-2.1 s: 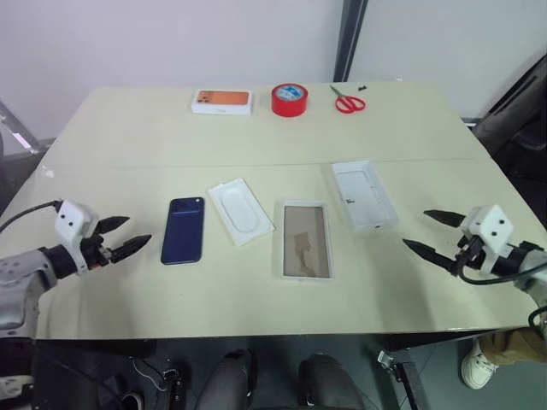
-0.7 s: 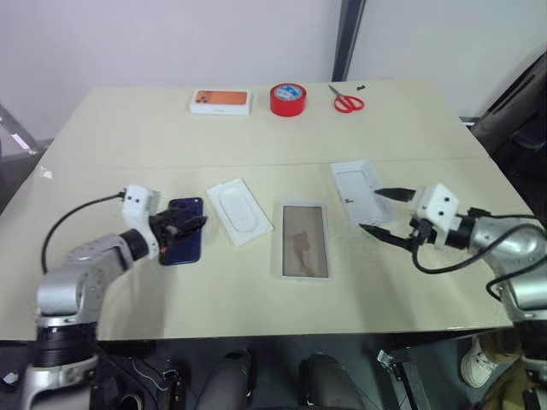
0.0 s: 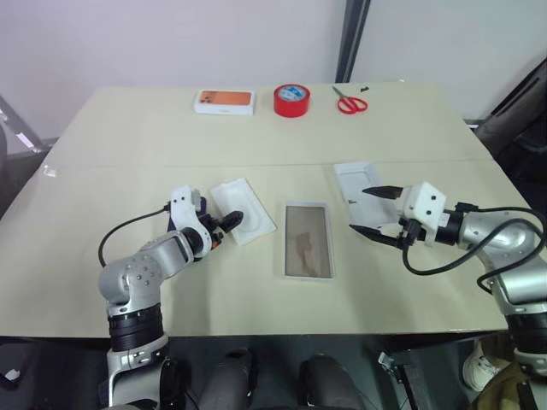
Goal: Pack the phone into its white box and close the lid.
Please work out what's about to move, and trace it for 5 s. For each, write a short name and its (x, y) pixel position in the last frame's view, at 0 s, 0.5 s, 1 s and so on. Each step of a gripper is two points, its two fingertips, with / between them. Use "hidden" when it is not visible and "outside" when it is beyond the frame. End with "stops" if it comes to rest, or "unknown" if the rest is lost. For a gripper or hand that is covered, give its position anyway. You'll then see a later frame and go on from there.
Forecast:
white insert tray: (241, 211) (248, 211) (251, 210) (257, 209) (254, 205) (259, 200) (273, 197) (285, 205) (294, 210) stops
white box base with brown interior: (307, 241) (307, 241) (307, 241) (307, 241) (307, 241) (303, 232) (298, 219) stops
left gripper: (243, 214)/(226, 225) (250, 210)/(234, 221) (248, 216)/(241, 226) (249, 218)/(245, 227) (242, 213)/(240, 219) (246, 206)/(243, 210) (260, 204)/(257, 208) (271, 211)/(268, 217) (282, 210)/(277, 217) (269, 201)/(260, 203) (236, 192)/(224, 190)
right gripper: (349, 225)/(362, 190) (347, 225)/(361, 190) (346, 225)/(360, 190) (346, 223)/(360, 188) (322, 262)/(329, 224) (301, 273)/(303, 248) (300, 253)/(302, 246) (325, 255)/(328, 236) (331, 245)/(337, 220) (310, 226)/(316, 209) (282, 214)/(285, 212)

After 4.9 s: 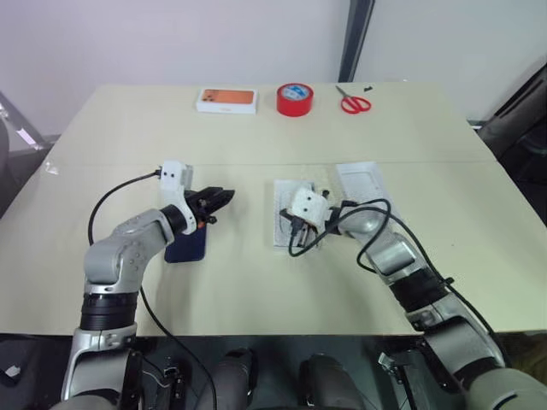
dark blue phone: (184, 231) (184, 231) (184, 231) (184, 231) (183, 232) (183, 234) (193, 234) (204, 232) (206, 225) (203, 225) (200, 228)
left gripper: (235, 191)/(223, 189) (236, 194)/(224, 191) (235, 196)/(223, 194) (213, 205)/(202, 204) (201, 216)/(190, 217) (189, 228)/(178, 231) (194, 233)/(184, 237) (208, 231)/(197, 236) (220, 230)/(211, 235) (220, 229)/(210, 235) (216, 238)/(210, 241)
right gripper: (279, 214)/(282, 211) (282, 215)/(284, 213) (281, 217)/(284, 214) (267, 212)/(269, 209) (240, 224)/(242, 220) (213, 235)/(215, 231) (209, 239)/(210, 235) (221, 237)/(223, 233) stops

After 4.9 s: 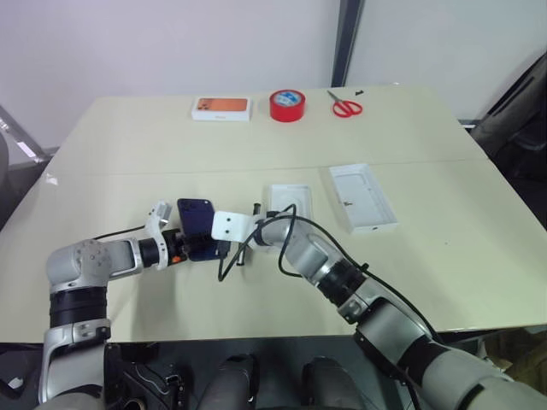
dark blue phone: (199, 230) (203, 223) (201, 215) (206, 210) (212, 212) (223, 205) (240, 209) (261, 226) stops
white insert tray: (289, 214) (289, 214) (289, 214) (289, 214) (289, 214) (279, 220) (269, 228) stops
white box base with brown interior: (290, 216) (290, 216) (290, 216) (290, 216) (290, 216) (280, 222) (269, 230) stops
left gripper: (215, 238)/(209, 241) (216, 237)/(212, 241) (216, 229)/(211, 233) (220, 222)/(216, 227) (228, 224)/(223, 229) (237, 219)/(232, 223) (255, 223)/(251, 227) (270, 233)/(265, 237) (272, 226)/(262, 234) (269, 229)/(259, 235) (269, 237)/(258, 240)
right gripper: (219, 238)/(220, 234) (220, 237)/(222, 233) (251, 250)/(254, 228) (282, 263)/(285, 234) (287, 257)/(288, 240) (280, 258)/(281, 251) (272, 273)/(273, 253) (304, 260)/(309, 230) (299, 255)/(303, 226) (296, 250)/(301, 222) (294, 249)/(299, 221)

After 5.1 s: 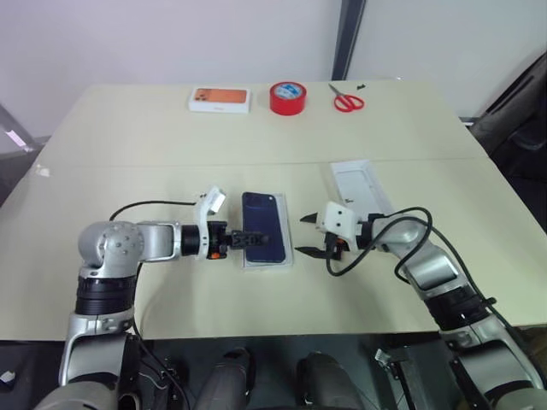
dark blue phone: (263, 227) (265, 230) (265, 230) (269, 229) (285, 226) (302, 222) (315, 220) stops
white box base with brown interior: (267, 231) (267, 231) (267, 231) (270, 231) (286, 227) (302, 224) (315, 221) (311, 220) stops
left gripper: (269, 238)/(257, 241) (262, 236)/(251, 239) (232, 215)/(227, 219) (245, 230)/(244, 232) (261, 224)/(259, 227) (278, 218)/(275, 221) (285, 210)/(282, 213) (269, 200)/(253, 179) (267, 214)/(252, 189) (265, 227)/(250, 200) (265, 226)/(248, 200)
right gripper: (294, 249)/(299, 220) (293, 249)/(298, 220) (296, 231)/(298, 220) (290, 224)/(291, 221) (307, 220)/(309, 218) (325, 217)/(326, 215) (340, 214)/(343, 210) (344, 207)/(356, 198) (336, 218)/(353, 207) (332, 217)/(350, 208) (335, 211)/(346, 206)

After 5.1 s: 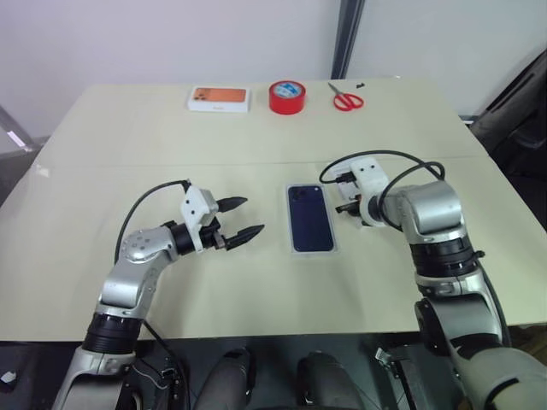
white box lid with blue phone picture: (361, 193) (331, 157) (296, 164) (279, 190) (271, 214) (285, 218) (296, 221) (301, 219) (312, 213) (318, 215) (318, 215)
left gripper: (265, 225)/(248, 199) (264, 215)/(246, 189) (259, 213)/(246, 195) (257, 213)/(250, 204) (261, 216)/(259, 213) (267, 215)/(265, 212) (273, 219)/(270, 216) (277, 233)/(274, 231) (288, 222)/(285, 220) (293, 220)/(290, 219) (293, 220)/(290, 218)
right gripper: (336, 209)/(345, 206) (318, 174)/(322, 173) (288, 180)/(292, 180) (271, 202)/(275, 203) (261, 217)/(265, 220) (297, 204)/(301, 206) (324, 196)/(328, 196) (319, 205)/(322, 203) (332, 204)/(334, 201) (339, 209)/(342, 207) (338, 210)/(341, 207)

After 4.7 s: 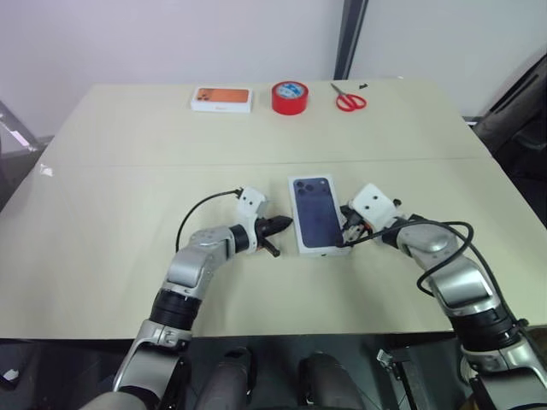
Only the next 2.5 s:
left gripper: (293, 220)/(291, 219) (292, 220)/(290, 218) (301, 201)/(298, 199) (301, 205)/(299, 203) (284, 213)/(269, 199) (260, 220)/(239, 198)
right gripper: (339, 209)/(342, 207) (338, 210)/(340, 207) (336, 191)/(338, 188) (330, 205)/(332, 202) (320, 214)/(334, 196) (320, 220)/(339, 190)

